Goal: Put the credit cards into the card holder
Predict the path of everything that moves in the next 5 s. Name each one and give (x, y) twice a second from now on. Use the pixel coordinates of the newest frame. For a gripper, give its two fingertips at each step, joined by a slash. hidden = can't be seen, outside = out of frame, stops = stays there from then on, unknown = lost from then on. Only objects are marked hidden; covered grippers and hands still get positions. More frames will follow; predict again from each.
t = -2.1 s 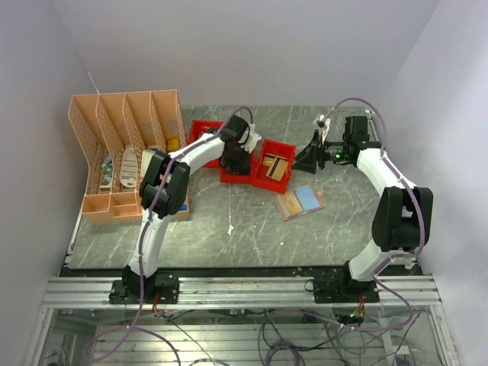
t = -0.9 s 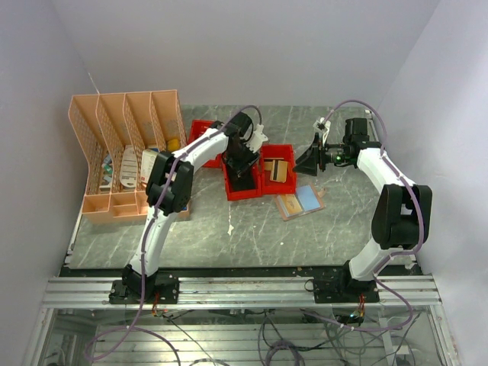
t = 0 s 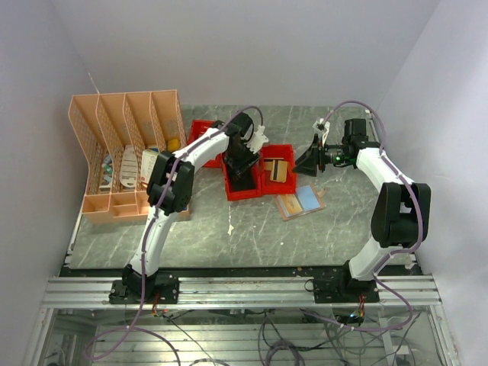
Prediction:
black credit card: (242, 180) (243, 183) (243, 189) (244, 196) (244, 198) stops
red bin with black cards: (242, 177) (243, 181) (244, 187) (244, 194) stops
robot's left gripper: (239, 171)/(245, 179) (241, 179)/(244, 182) (245, 182)/(247, 183) (246, 189)/(247, 190) (245, 192)/(247, 194) (243, 199)/(246, 201) (247, 203)/(249, 205) (250, 205)/(250, 205) (244, 198)/(244, 198) stops

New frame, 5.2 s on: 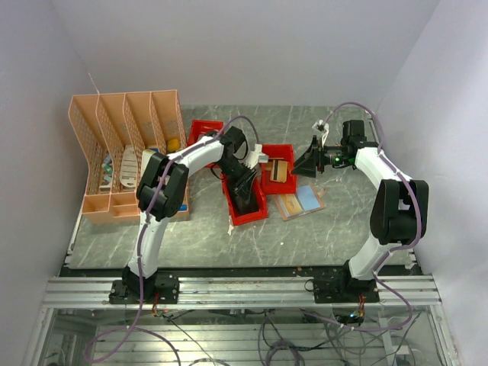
black credit card: (244, 200) (244, 200) (244, 200) (243, 198) (241, 194) (239, 190) (238, 189) (238, 186) (237, 172) (241, 161) (242, 163)
robot's left gripper: (248, 203)/(250, 204) (250, 208)/(251, 208) (247, 204)/(247, 204) (245, 201)/(246, 202) (242, 197)/(243, 197) (241, 194)/(241, 194) (240, 192)/(241, 192) (239, 191)/(240, 192) (235, 177)/(235, 177) (240, 157)/(240, 157) (239, 155)/(239, 155)
robot's right gripper: (291, 171)/(293, 165) (291, 171)/(293, 164) (291, 171)/(293, 164) (291, 171)/(293, 164) (291, 171)/(293, 164) (291, 171)/(293, 164) (291, 172)/(293, 165) (291, 172)/(293, 165) (291, 172)/(293, 165) (291, 172)/(293, 165) (278, 173)/(280, 163)

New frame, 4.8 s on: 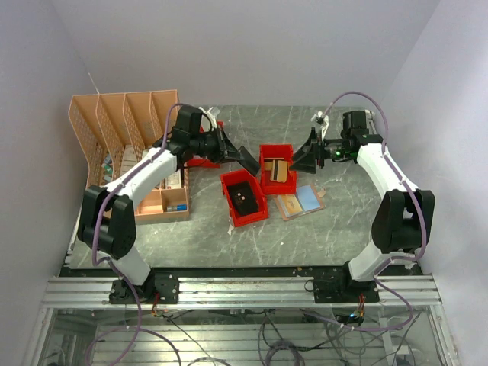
black credit card: (249, 160) (237, 170) (236, 178) (239, 177) (240, 177) (240, 179) (240, 179) stops
robot's left gripper: (243, 158)/(243, 158) (231, 175)/(231, 175) (234, 176)/(234, 176) (237, 177)/(237, 177) (237, 176)/(237, 176) (231, 176)/(235, 180) (233, 177)/(237, 182) (235, 178)/(237, 180) (230, 174)/(233, 178) (230, 174)/(233, 176) (233, 177)/(233, 177)
robot's right gripper: (289, 167)/(291, 159) (262, 175)/(265, 158) (245, 179)/(248, 159) (239, 182)/(243, 164) (237, 181)/(238, 176) (237, 184)/(237, 183) (238, 184)/(238, 183) (240, 187)/(240, 186) stops

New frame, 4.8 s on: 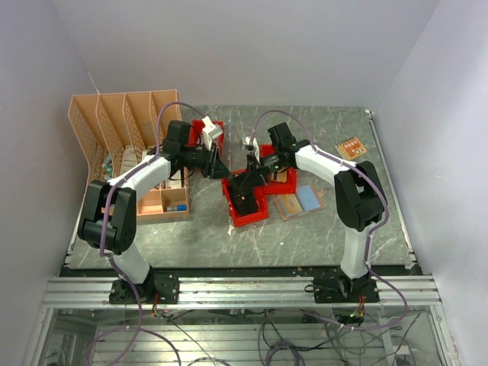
black credit card: (239, 183) (239, 183) (237, 180) (242, 176) (266, 181) (279, 184) (280, 184) (281, 184) (281, 184) (281, 184) (245, 181)
robot's left gripper: (232, 176)/(233, 177) (234, 177)/(234, 177) (232, 177)/(232, 177) (234, 163)/(234, 163) (266, 179)/(266, 179) (272, 179)/(272, 179) (273, 177)/(273, 177) (264, 171)/(268, 175) (276, 169)/(278, 171) (279, 176)/(279, 176) (249, 178)/(249, 178)
robot's right gripper: (239, 188)/(239, 187) (240, 189)/(240, 187) (242, 193)/(242, 180) (265, 166)/(267, 147) (288, 185)/(290, 168) (286, 191)/(286, 179) (281, 188)/(281, 188) (281, 189)/(280, 188) (280, 187)/(280, 186) (279, 187)/(279, 186) (282, 192)/(282, 187)

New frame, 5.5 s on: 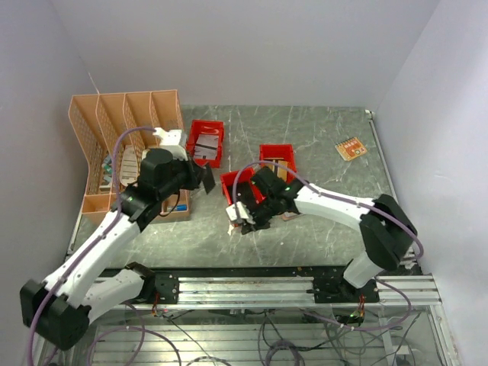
black credit card: (207, 178) (196, 184) (210, 191) (227, 198) (255, 206) (276, 210) (289, 201) (293, 203) stops
red bin with black cards: (245, 197) (243, 188) (241, 171) (239, 157) stops
red bin with gold cards: (278, 169) (278, 169) (278, 169) (278, 169) (277, 164) (277, 153) stops
robot's left gripper: (205, 170)/(205, 170) (173, 180)/(173, 180) (176, 182)/(176, 182) (226, 190)/(226, 190) (252, 201)/(252, 201) (275, 204)/(275, 204) (287, 193)/(287, 193) (290, 198)/(290, 198) stops
robot's right gripper: (243, 233)/(242, 232) (236, 224)/(236, 223) (241, 181)/(241, 180) (269, 203)/(269, 202) (272, 190)/(272, 189) (283, 174)/(283, 173) (310, 182)/(316, 178) (311, 187)/(317, 184) (310, 189)/(316, 186) stops

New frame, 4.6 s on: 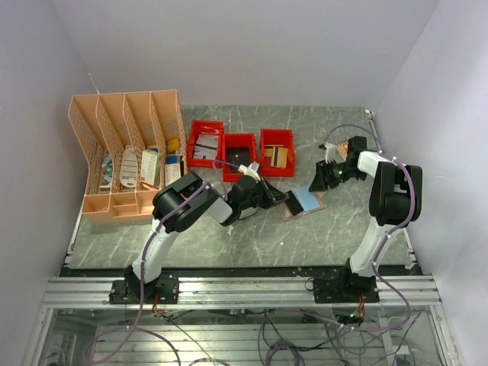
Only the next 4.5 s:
robot's right gripper: (310, 190)/(314, 188) (310, 190)/(314, 188) (309, 191)/(314, 188) (309, 191)/(313, 189) (308, 191)/(312, 189) (305, 192)/(309, 190) (308, 188)/(315, 182) (291, 217)/(291, 216) (288, 210)/(288, 209) (291, 207)/(291, 206)

